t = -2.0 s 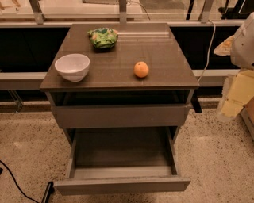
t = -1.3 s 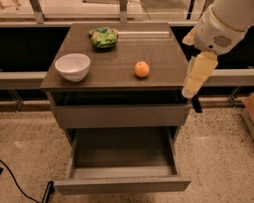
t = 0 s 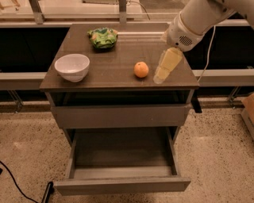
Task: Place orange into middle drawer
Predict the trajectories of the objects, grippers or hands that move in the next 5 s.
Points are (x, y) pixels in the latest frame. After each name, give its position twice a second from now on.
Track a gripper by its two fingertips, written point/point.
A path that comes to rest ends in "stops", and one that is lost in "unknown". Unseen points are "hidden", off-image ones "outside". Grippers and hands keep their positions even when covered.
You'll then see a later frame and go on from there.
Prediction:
orange: (141, 69) (141, 69) (141, 69) (141, 69) (141, 69) (141, 69) (140, 68) (140, 64) (140, 61) (139, 59) (139, 54)
robot gripper with yellow fingers: (157, 82)/(162, 38) (144, 82)/(154, 43) (139, 83)/(149, 47) (136, 84)/(145, 53) (134, 80)/(140, 59) (133, 77)/(137, 64) (133, 76)/(136, 63) (132, 72)/(135, 59) (132, 70)/(134, 57) (131, 68)/(134, 55) (131, 63)/(133, 50)

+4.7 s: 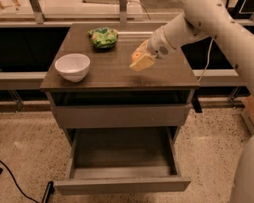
orange: (139, 58) (139, 52) (139, 46) (140, 61) (139, 72) (140, 79) (142, 98) (145, 119) (145, 121) (145, 126) (145, 131)
robot gripper with yellow fingers: (131, 67)/(133, 54) (131, 61)/(133, 47) (130, 55)/(132, 40) (131, 71)/(133, 56) (131, 81)/(132, 67) (131, 87)/(133, 73) (132, 105)/(135, 91) (136, 125)/(139, 111) (137, 127)/(139, 113) (137, 132)/(139, 119) (138, 137)/(139, 124)

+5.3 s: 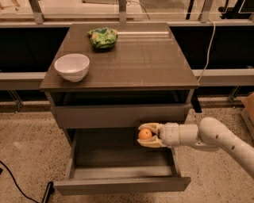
orange: (145, 135) (145, 145) (146, 151) (142, 150) (139, 150) (136, 150) (136, 151) (135, 151) stops
robot gripper with yellow fingers: (138, 141)/(139, 128) (138, 151)/(140, 139) (140, 157)/(140, 145) (136, 156)/(137, 145) (133, 156)/(134, 144) (130, 155)/(131, 145) (130, 156)/(131, 145) (129, 157)/(130, 145) (129, 158)/(129, 145) (132, 163)/(134, 140) (135, 167)/(139, 136)

